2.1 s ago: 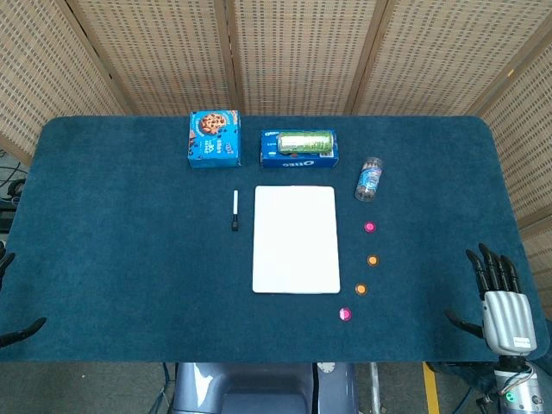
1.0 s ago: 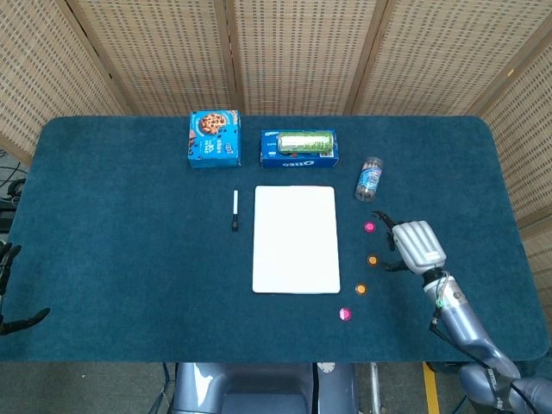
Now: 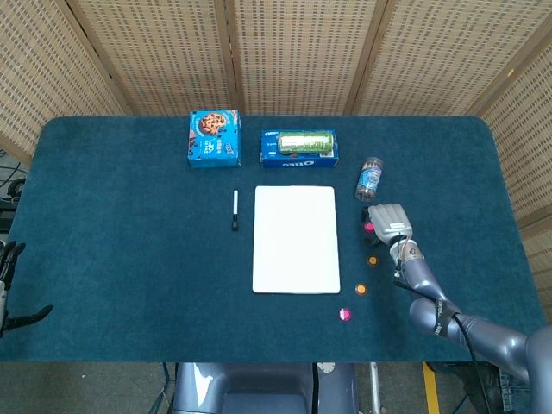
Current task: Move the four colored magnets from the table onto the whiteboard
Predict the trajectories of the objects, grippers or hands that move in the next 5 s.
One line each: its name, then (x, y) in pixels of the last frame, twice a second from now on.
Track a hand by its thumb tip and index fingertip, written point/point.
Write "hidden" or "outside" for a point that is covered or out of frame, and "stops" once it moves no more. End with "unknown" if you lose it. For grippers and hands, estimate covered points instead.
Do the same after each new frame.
pink round magnet: (369, 227) (369, 227) (369, 227) (369, 227) (369, 227) (362, 221) (296, 218) (269, 241) (269, 245) (270, 250) (270, 250)
left robot hand: (53, 306)/(24, 244) (54, 306)/(27, 244) (55, 306)/(29, 244) (56, 306)/(30, 244) (57, 306)/(32, 245) (57, 306)/(31, 245) (57, 306)/(32, 245) (59, 307)/(35, 245) (61, 308)/(38, 246) (63, 310)/(41, 248) (66, 311)/(45, 248)
right robot hand: (365, 241)/(363, 221) (373, 236)/(370, 220) (376, 235)/(372, 221) (374, 234)/(371, 220) (373, 234)/(369, 220) (367, 228)/(363, 213) (300, 226)/(296, 209) (273, 248)/(267, 233) (286, 252)/(278, 230) (309, 255)/(298, 224) (361, 276)/(350, 247)

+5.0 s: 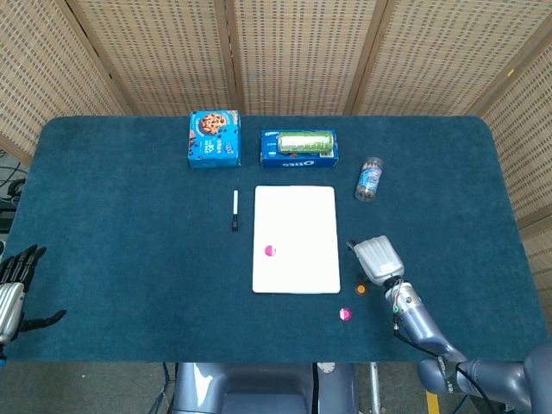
orange round magnet: hidden (373, 260) (373, 260) (373, 260) (373, 260) (373, 260) (373, 260) (373, 260) (370, 258) (359, 250) (321, 224)
right robot hand: (361, 276)/(350, 247) (378, 277)/(367, 249) (382, 273)/(374, 242) (381, 270)/(375, 245) (379, 267)/(374, 248) (378, 267)/(374, 250) (377, 267)/(373, 252) (376, 267)/(371, 253) (373, 265)/(369, 252) (362, 257)/(358, 243) (324, 232)/(320, 216)

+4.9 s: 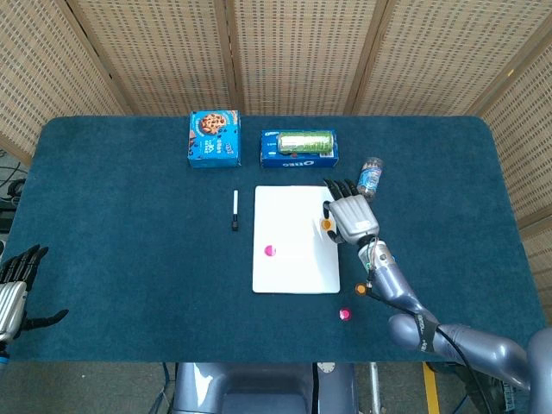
orange round magnet: (326, 224) (299, 224) (298, 232) stops
right robot hand: (329, 232)/(326, 216) (303, 232)/(298, 216) (310, 236)/(300, 188) (356, 248)/(350, 203) (371, 306)/(361, 279) (364, 305)/(354, 276) (361, 303)/(354, 276) (360, 301)/(353, 275) (359, 299)/(353, 276) (361, 297)/(356, 278) (363, 297)/(358, 281)

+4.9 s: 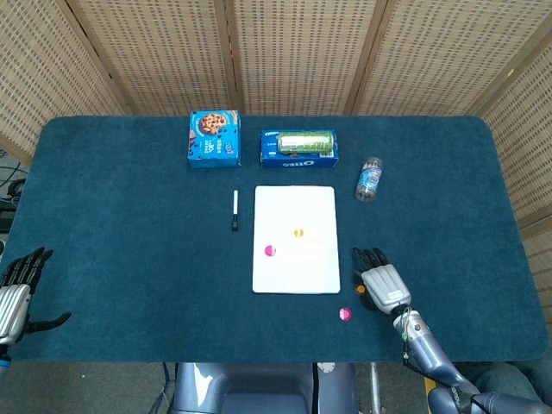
orange round magnet: (361, 289) (362, 291) (347, 265) (327, 249) (311, 250) stops
right robot hand: (362, 297)/(357, 280) (365, 298)/(360, 283) (350, 272)/(345, 257) (330, 257)/(324, 241) (316, 261)/(305, 233) (325, 268)/(311, 228) (341, 288)/(329, 258) (351, 317)/(339, 291) (351, 320)/(340, 297) (349, 321)/(339, 300) (348, 322)/(340, 304)

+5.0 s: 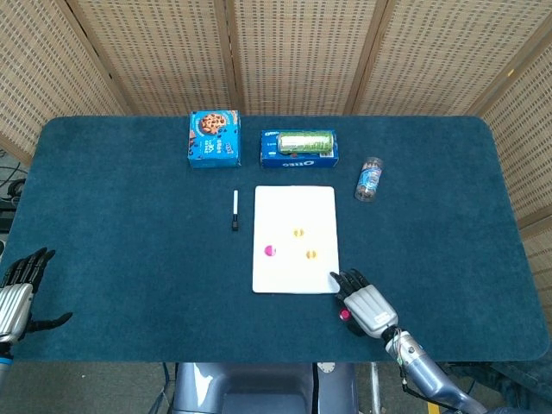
pink round magnet: (345, 314) (345, 314) (345, 314) (341, 312) (330, 291) (309, 273) (292, 273) stops
right robot hand: (348, 322)/(340, 304) (348, 322)/(341, 305) (348, 322)/(341, 306) (345, 319)/(337, 304) (333, 298)/(325, 283) (311, 281)/(304, 266) (295, 280)/(288, 265) (292, 280)/(285, 266) (291, 281)/(285, 266) (291, 281)/(283, 263) (294, 278)/(284, 256)

